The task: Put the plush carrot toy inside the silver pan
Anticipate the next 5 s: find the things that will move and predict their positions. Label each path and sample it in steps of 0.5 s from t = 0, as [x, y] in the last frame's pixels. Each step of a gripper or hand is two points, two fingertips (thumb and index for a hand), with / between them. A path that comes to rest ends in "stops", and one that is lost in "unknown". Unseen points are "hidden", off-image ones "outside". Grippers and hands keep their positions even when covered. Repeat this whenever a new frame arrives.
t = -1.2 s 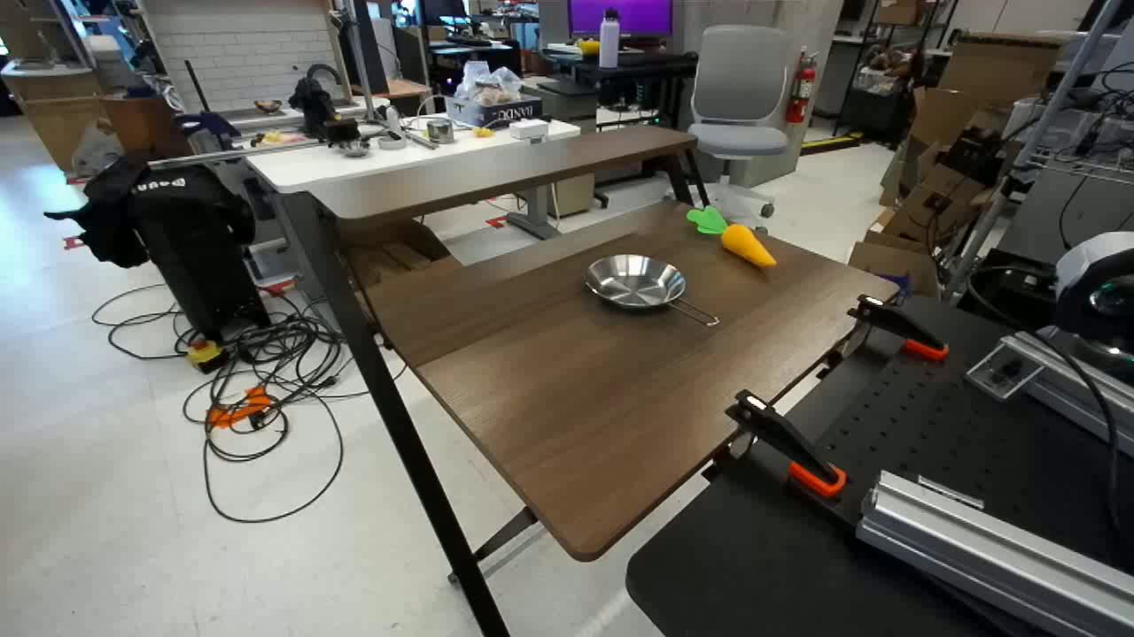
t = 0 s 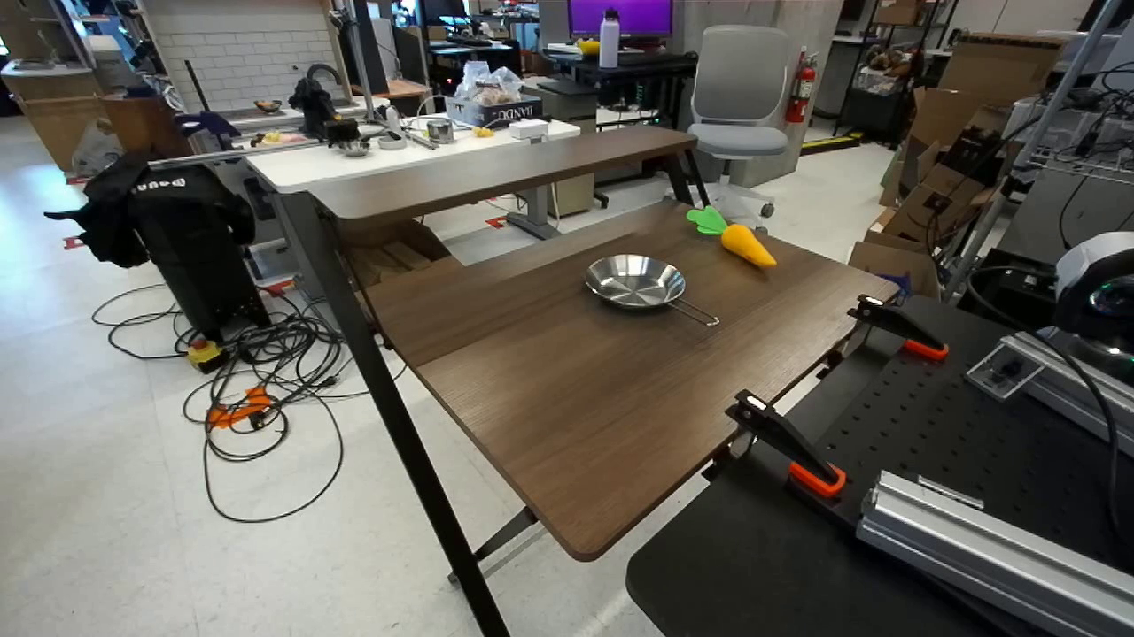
orange plush carrot with green leaves: [734, 239] [734, 239] [734, 239] [734, 239] [734, 239] [734, 239] [734, 239] [723, 230] [704, 216] [677, 203] [645, 204]
human hand holding a controller: outside outside [1115, 109]/[1076, 129] [1083, 152]/[1036, 169] [1052, 180]/[1005, 196] [1037, 205]/[993, 218] [1041, 215]/[998, 230] [1067, 196]/[1020, 207] [1104, 163]/[1050, 165] [1125, 145]/[1073, 143] [1122, 150]/[1077, 147]
gripper: outside [917, 68]/[868, 78] [866, 123]/[816, 134] [826, 150]/[778, 163] [793, 178]/[748, 192] [774, 207]/[732, 222] [765, 231]/[728, 245] [744, 240]/[730, 246] [724, 231]/[719, 233] [688, 204]/[683, 206] [653, 209]/[647, 211]

